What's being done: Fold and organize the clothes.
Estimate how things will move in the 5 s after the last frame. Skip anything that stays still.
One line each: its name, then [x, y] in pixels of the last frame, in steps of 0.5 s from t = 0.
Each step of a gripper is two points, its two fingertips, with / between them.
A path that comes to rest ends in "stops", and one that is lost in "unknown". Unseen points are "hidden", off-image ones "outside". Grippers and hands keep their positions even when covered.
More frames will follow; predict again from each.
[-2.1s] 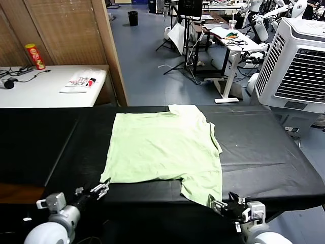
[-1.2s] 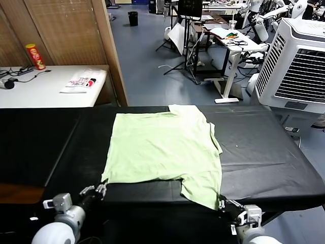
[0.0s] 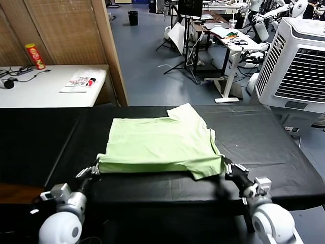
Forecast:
light green polo shirt: [164, 143] [164, 143] [164, 143] [164, 143] [164, 143] [165, 154] [163, 163] stops
robot's left gripper: [101, 157]/[103, 156] [102, 155]/[106, 154] [95, 164]/[114, 162] [98, 170]/[115, 168] [102, 174]/[103, 173] [95, 185]/[97, 185] [86, 196]/[100, 196] [88, 157]/[108, 156] [105, 129]/[122, 128] [105, 132]/[121, 131] [109, 135]/[117, 135]
robot's right gripper: [218, 149]/[217, 149] [219, 144]/[208, 146] [225, 158]/[209, 162] [215, 168]/[213, 168] [221, 170]/[219, 171] [226, 189]/[224, 189] [235, 188]/[215, 194] [234, 136]/[215, 140] [217, 122]/[201, 123] [203, 119]/[188, 122] [195, 123]/[190, 124]

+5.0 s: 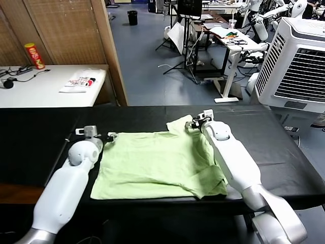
light green polo shirt: [163, 163] [164, 162] [162, 162] [161, 166] [162, 171] stops
robot's left gripper: [109, 135]/[117, 135] [112, 131]/[114, 131] [105, 132]/[106, 132] [102, 144]/[104, 144] [98, 162]/[100, 162] [98, 173]/[99, 173] [89, 165]/[106, 166] [95, 160]/[113, 158] [101, 156]/[106, 155] [102, 154]/[103, 154] [97, 159]/[113, 156]
robot's right gripper: [195, 123]/[190, 124] [195, 120]/[193, 120] [204, 119]/[203, 119] [214, 136]/[213, 136] [212, 154]/[211, 154] [212, 159]/[209, 161] [225, 147]/[208, 151] [214, 141]/[200, 144] [207, 141]/[206, 141] [207, 144]/[205, 144] [205, 145]/[204, 145]

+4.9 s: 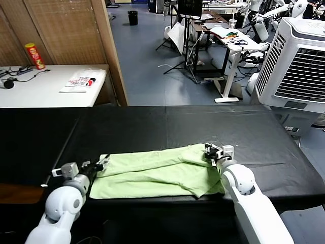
light green polo shirt: [161, 173] [161, 173] [158, 170] [158, 170] [158, 170] [155, 170] [137, 168] [116, 167] [128, 166] [136, 166] [140, 166]
robot's left gripper: [98, 159]/[113, 156] [104, 155]/[106, 155] [101, 149]/[104, 149] [89, 154]/[107, 152] [92, 171]/[110, 168] [102, 170]/[104, 170] [80, 162]/[82, 162] [61, 157]/[63, 157] [125, 154]/[127, 154] [155, 153]/[157, 152] [159, 156]/[168, 155]
robot's right gripper: [206, 144]/[204, 145] [207, 143]/[205, 143] [207, 142]/[203, 143] [219, 142]/[202, 145] [216, 145]/[198, 148] [216, 145]/[198, 148] [218, 143]/[200, 146] [216, 147]/[198, 149] [222, 149]/[204, 151] [221, 151]/[202, 153] [213, 149]/[195, 152]

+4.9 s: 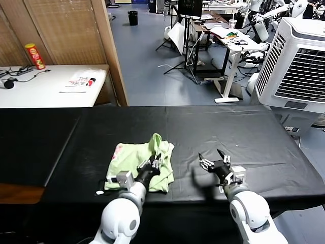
light green polo shirt: [140, 166] [140, 167] [141, 167] [141, 167] [139, 167] [123, 166] [99, 163] [92, 160] [100, 161] [117, 166] [121, 167]
robot's left gripper: [159, 155]/[164, 155] [135, 153]/[154, 151] [106, 160]/[124, 156] [106, 164]/[121, 156] [116, 163]/[119, 161] [102, 160]/[104, 159] [55, 150]/[57, 150] [63, 140]/[66, 140] [123, 149]/[125, 149] [140, 145]/[159, 146] [121, 150]/[142, 149]
robot's right gripper: [216, 150]/[198, 153] [190, 147]/[172, 153] [186, 145]/[170, 152] [188, 140]/[170, 146] [188, 139]/[170, 145] [196, 143]/[178, 148] [197, 146]/[178, 151] [196, 148]/[177, 153] [195, 149]/[177, 154] [185, 153]/[167, 158] [166, 156]/[151, 156]

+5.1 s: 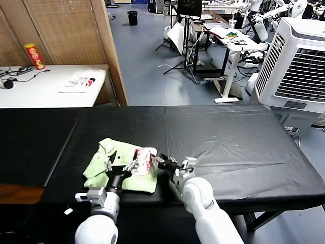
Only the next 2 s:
light green polo shirt: [121, 167] [127, 163] [145, 156] [148, 155] [148, 155]
robot's left gripper: [119, 151]/[140, 150] [115, 155]/[136, 154] [110, 158]/[131, 156] [102, 161]/[123, 160] [83, 183]/[106, 182]
robot's right gripper: [162, 155]/[150, 155] [154, 149]/[153, 148] [175, 136]/[173, 137] [200, 143]/[183, 153] [225, 174]/[203, 178]

